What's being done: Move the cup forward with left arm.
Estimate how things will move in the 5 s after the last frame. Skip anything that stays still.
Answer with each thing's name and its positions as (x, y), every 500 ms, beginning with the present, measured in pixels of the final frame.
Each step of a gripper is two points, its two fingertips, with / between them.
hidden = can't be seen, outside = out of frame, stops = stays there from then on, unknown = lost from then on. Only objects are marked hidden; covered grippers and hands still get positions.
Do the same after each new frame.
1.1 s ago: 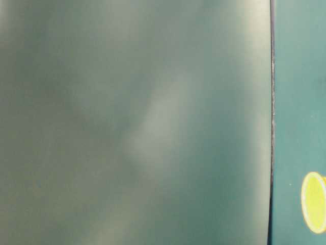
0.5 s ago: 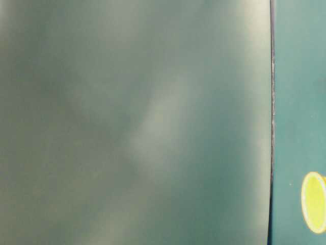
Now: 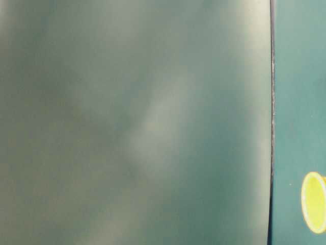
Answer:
yellow plastic cup: (317, 203) (317, 203) (317, 203) (317, 203) (317, 202) (317, 197) (317, 194) (317, 191) hidden hidden hidden
black robot gripper: outside outside outside (307, 237)/(324, 244) (319, 224)/(325, 243) (324, 208)/(325, 229) (323, 196)/(325, 215) (322, 194)/(325, 209) outside outside outside

